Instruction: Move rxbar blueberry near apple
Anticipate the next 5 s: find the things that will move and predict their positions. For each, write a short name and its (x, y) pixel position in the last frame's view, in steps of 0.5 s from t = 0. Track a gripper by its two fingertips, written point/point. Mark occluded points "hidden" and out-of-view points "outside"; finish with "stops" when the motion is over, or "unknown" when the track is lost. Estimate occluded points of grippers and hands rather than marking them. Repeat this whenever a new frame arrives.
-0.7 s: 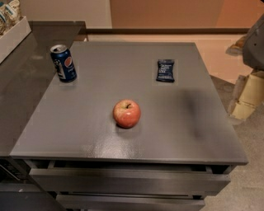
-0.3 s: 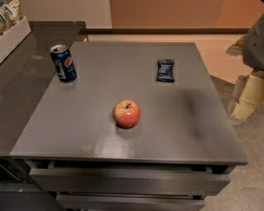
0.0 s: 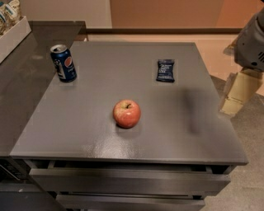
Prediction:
robot gripper: (224, 115)/(225, 52) (197, 106)/(213, 54) (175, 96)/(202, 54) (163, 83)/(203, 54) (155, 74)/(202, 55) (150, 70)/(200, 58) (148, 70)/(198, 62) (147, 70)/(197, 67) (150, 72)/(189, 70) (156, 74)/(179, 73) (161, 73)/(175, 72)

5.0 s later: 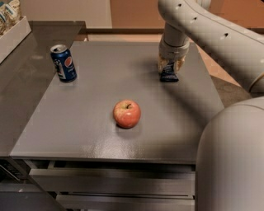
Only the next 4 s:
dark blue RXBAR blueberry bar: (168, 70) (167, 70) (163, 68) (154, 69) (144, 75) (138, 81) (134, 86) (132, 90) (133, 93)
robot gripper: (161, 73)/(175, 72) (160, 72)/(175, 71) (156, 70)/(171, 69) (147, 71)/(163, 69) (137, 78)/(153, 75) (132, 84)/(147, 80) (128, 88)/(143, 84) (125, 92)/(141, 87) (124, 93)/(141, 88)

